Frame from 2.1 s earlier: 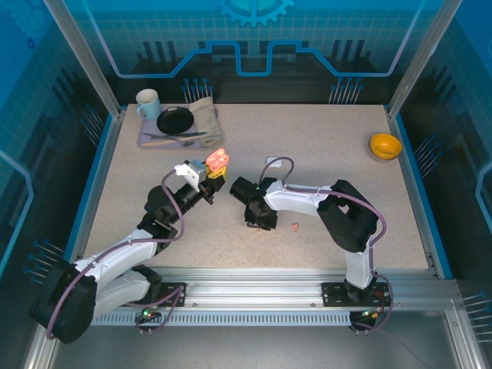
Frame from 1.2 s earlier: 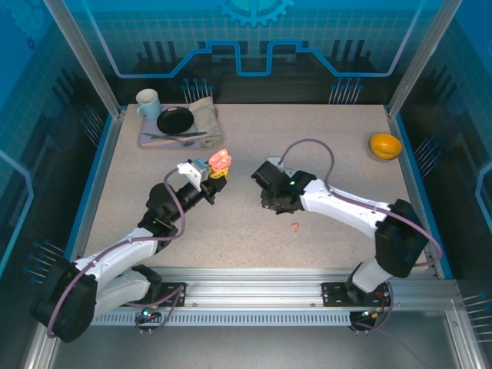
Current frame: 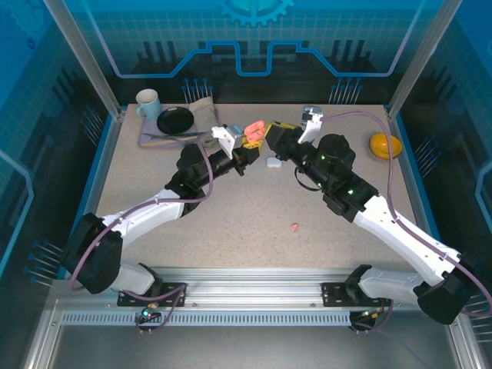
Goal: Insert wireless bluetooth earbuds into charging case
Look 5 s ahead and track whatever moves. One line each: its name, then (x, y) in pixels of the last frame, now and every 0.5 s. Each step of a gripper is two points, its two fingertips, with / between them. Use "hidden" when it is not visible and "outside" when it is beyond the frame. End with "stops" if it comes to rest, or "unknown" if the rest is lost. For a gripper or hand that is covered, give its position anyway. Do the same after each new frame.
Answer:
pink charging case: (254, 131) (266, 125) (269, 122) (270, 121) stops
robot's left gripper: (258, 134)/(262, 139) (270, 127)/(275, 132) stops

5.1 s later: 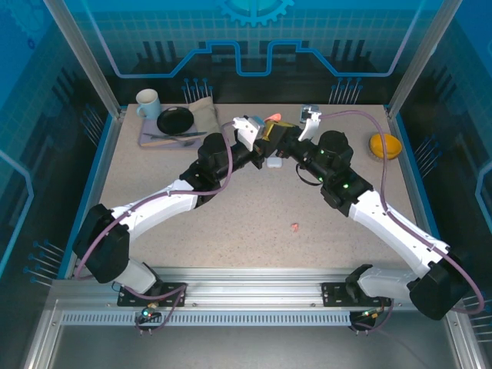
pink charging case: (273, 124) (273, 124) (273, 124) (273, 124) (272, 124) (266, 140) (258, 161) stops
robot's left gripper: (273, 128)/(278, 132) (274, 128)/(278, 132) (273, 129)/(277, 133) (273, 129)/(277, 133) (272, 128)/(277, 132) (270, 139)/(274, 142) (258, 166)/(262, 169) stops
robot's right gripper: (274, 120)/(276, 120) (276, 123)/(278, 123) (271, 124)/(276, 124) (270, 124)/(277, 124) (269, 118)/(278, 120) (269, 119)/(279, 121) (274, 148)/(283, 151) (265, 166)/(274, 169) (259, 165)/(267, 169) (257, 161)/(266, 165) (258, 161)/(267, 165)

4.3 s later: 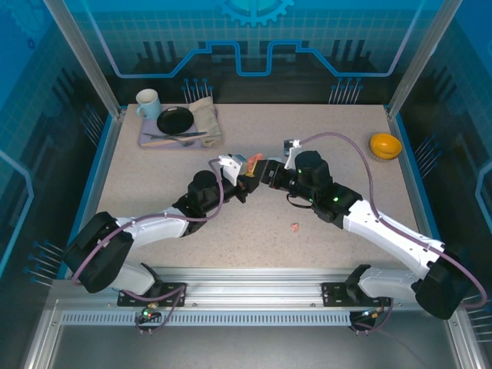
pink charging case: (255, 164) (255, 164) (256, 164) (256, 164) hidden hidden hidden (253, 174) (252, 175) (249, 177) (244, 177)
pink earbud: hidden hidden hidden hidden hidden hidden hidden hidden hidden (256, 185) (261, 196)
robot's left gripper: (257, 167)/(261, 170) (257, 167)/(261, 170) (257, 167)/(261, 170) (257, 167)/(261, 170) (257, 167)/(261, 170) (258, 167)/(261, 171) (257, 171)/(261, 175) (257, 174)/(260, 177) (254, 178)/(258, 182) (251, 180)/(255, 183) (240, 181)/(245, 184)
robot's right gripper: (257, 161)/(266, 164) (257, 161)/(266, 165) (261, 161)/(269, 165) (258, 164)/(266, 168) (256, 162)/(265, 166) (253, 155)/(262, 159) (256, 167)/(265, 170) (257, 169)/(264, 171) (258, 172)/(261, 173) (262, 175)/(263, 176) (274, 198)/(274, 199)

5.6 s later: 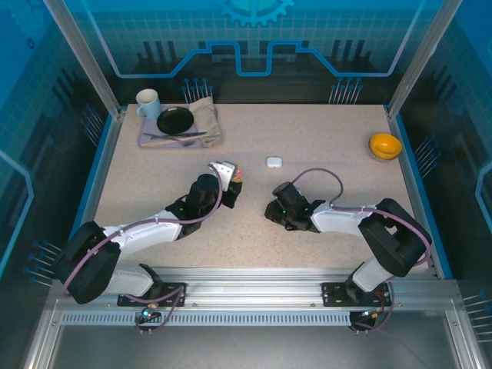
pink charging case: (236, 175) (226, 165) (221, 161) (219, 161) (217, 160) stops
robot's left gripper: (234, 176)/(239, 178) (225, 168)/(230, 170) (220, 165)/(225, 167) (218, 165)/(224, 167) (216, 164)/(221, 166) (213, 165)/(219, 167) stops
robot's right gripper: (272, 209)/(280, 212) (254, 214)/(263, 216) (262, 213)/(271, 214) (248, 208)/(257, 209) (244, 198)/(256, 198) (241, 208)/(256, 207) (231, 218)/(245, 216) (233, 224)/(249, 222) (231, 240)/(249, 238) (239, 234)/(256, 233) (247, 223)/(263, 223)

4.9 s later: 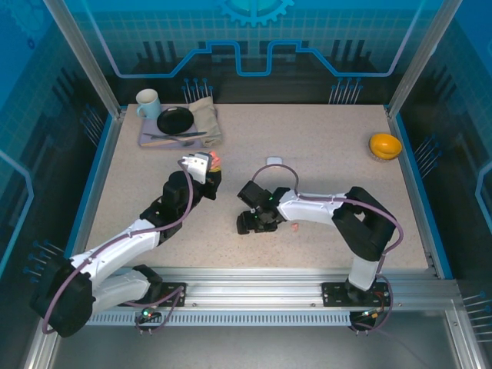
robot's right gripper: (245, 225)/(261, 225) (253, 216)/(270, 215) (250, 223)/(265, 221) (249, 222)/(261, 220) (250, 222)/(260, 221) (250, 222)/(259, 221) (250, 222)/(258, 221) (251, 222)/(259, 222) (252, 222)/(258, 222) (257, 223)/(264, 223) (254, 221)/(267, 219)

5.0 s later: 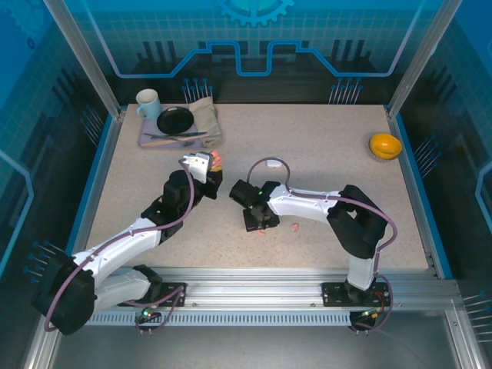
pink charging case: (214, 159) (215, 159) (215, 159) (215, 159) (215, 159) (215, 158) (215, 158) (221, 158) (233, 156) (244, 148) (254, 141)
robot's left gripper: (214, 164)/(219, 166) (214, 164)/(219, 166) (214, 164)/(219, 166) (214, 163)/(219, 165) (214, 162)/(219, 164) (214, 162)/(219, 164) (214, 162)/(219, 164) (219, 162)/(224, 164) (240, 159)/(244, 162) (255, 149)/(260, 153) (255, 145)/(260, 149)
robot's right gripper: (254, 221)/(267, 219) (254, 226)/(267, 221) (255, 225)/(265, 220) (255, 226)/(265, 221) (255, 229)/(264, 224) (257, 229)/(264, 225) (264, 221)/(269, 219) (282, 184)/(288, 184) (274, 134)/(279, 137) (259, 128)/(263, 131) (256, 138)/(260, 140)

